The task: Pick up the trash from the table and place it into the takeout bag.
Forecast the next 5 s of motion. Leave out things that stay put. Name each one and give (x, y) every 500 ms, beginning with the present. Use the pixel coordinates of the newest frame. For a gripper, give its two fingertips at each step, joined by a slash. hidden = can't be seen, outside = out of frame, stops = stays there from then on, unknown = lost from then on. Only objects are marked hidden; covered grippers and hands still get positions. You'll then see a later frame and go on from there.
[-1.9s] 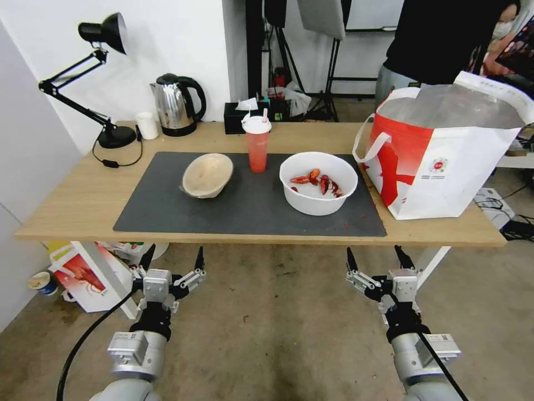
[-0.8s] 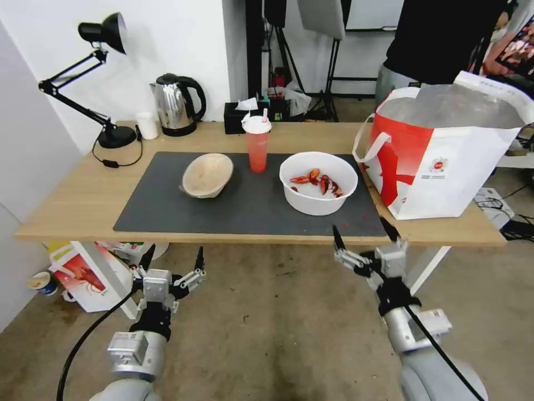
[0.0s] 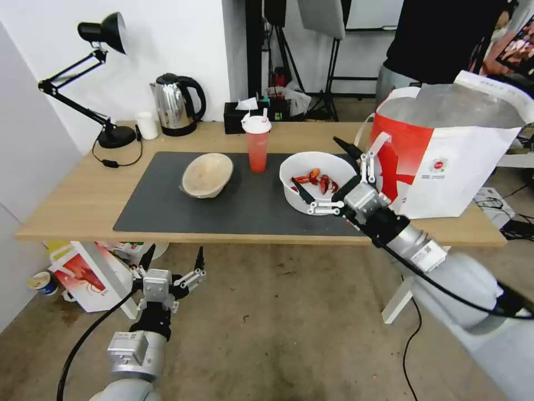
right gripper: (292, 178)/(334, 137) (295, 167)/(329, 116) (319, 180)/(335, 128) (317, 197)/(332, 147) (318, 205)/(332, 159) (313, 201)/(330, 160) (297, 200)/(313, 164) (295, 204)/(307, 169) (298, 198)/(312, 166) (296, 202)/(310, 171) (294, 208)/(307, 177)

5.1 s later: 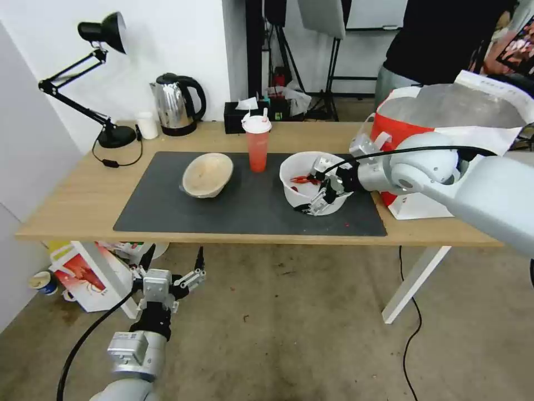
white plastic bowl with crayfish shells: (318, 183) (318, 183) (318, 183) (318, 183) (318, 183) (318, 183) (318, 182) (323, 182) (328, 181) (325, 177) (316, 165)
right gripper: (294, 209)/(307, 178) (294, 209)/(308, 180) (295, 214)/(310, 189) (294, 211)/(310, 189) (294, 209)/(311, 188) (295, 208)/(312, 189) (295, 209)/(311, 193) (297, 206)/(307, 197) (298, 199)/(306, 194) (294, 190)/(302, 185) (286, 175)/(294, 171)

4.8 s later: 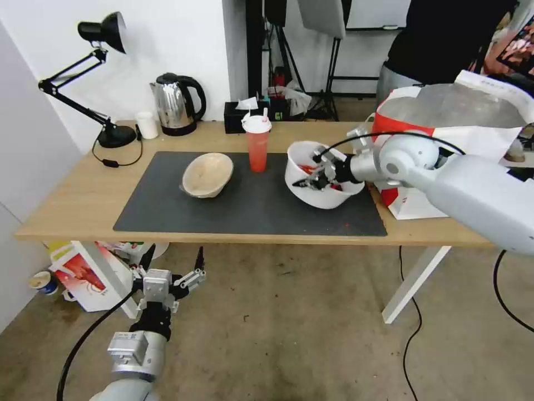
white plastic bowl with crayfish shells: (323, 175) (306, 151) (304, 104) (317, 87) (353, 65) (400, 60) (430, 80) (432, 98) hidden hidden hidden
right gripper: (292, 185)/(300, 180) (276, 161)/(285, 157) (270, 114)/(280, 109) (284, 95)/(293, 91) (318, 70)/(327, 65) (364, 63)/(373, 59) (396, 80)/(405, 77) (398, 95)/(407, 92) (393, 100)/(410, 85) (388, 104)/(415, 74) (385, 88)/(420, 53)

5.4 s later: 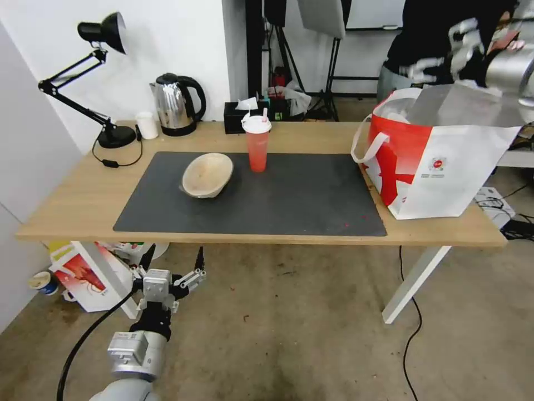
right gripper: (384, 65)/(423, 30) (370, 0)/(434, 0) (357, 55)/(427, 48) (375, 126)/(441, 126) (366, 178)/(425, 180) (357, 221)/(411, 225) (355, 230)/(407, 232) (352, 239)/(403, 240) (350, 247)/(400, 246) (341, 239)/(390, 234) (296, 207)/(339, 184)

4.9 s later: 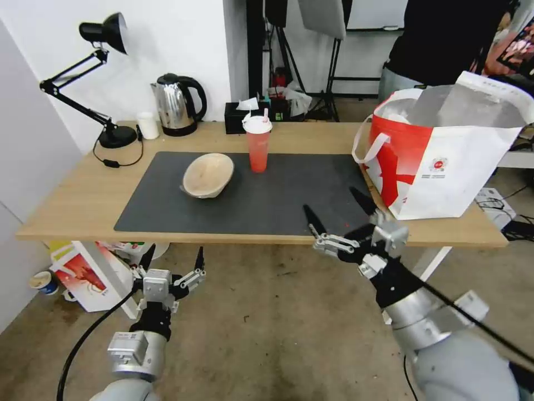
right gripper: (305, 205)/(350, 186) (269, 208)/(304, 177) (265, 185)/(297, 166) (261, 157)/(292, 143) (254, 146)/(285, 136) (254, 140)/(285, 133) (256, 139)/(285, 132) (256, 139)/(284, 131) (253, 139)/(280, 131) (251, 138)/(277, 128) (249, 136)/(273, 127)

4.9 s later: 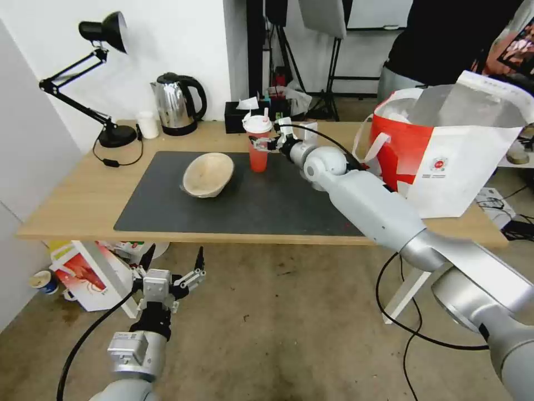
red drink cup with white lid: (257, 144) (260, 143) (263, 142) (286, 127) (339, 91) (393, 55) (433, 53) (464, 74) (450, 97) (438, 116) (433, 117)
right gripper: (249, 136)/(273, 126) (252, 137)/(273, 128) (254, 137)/(274, 130) (278, 123)/(298, 116) (332, 84)/(358, 79) (387, 46)/(418, 42) (428, 45)/(459, 41) (461, 68)/(486, 64) (446, 88)/(472, 83) (434, 103)/(465, 93) (431, 103)/(469, 87)

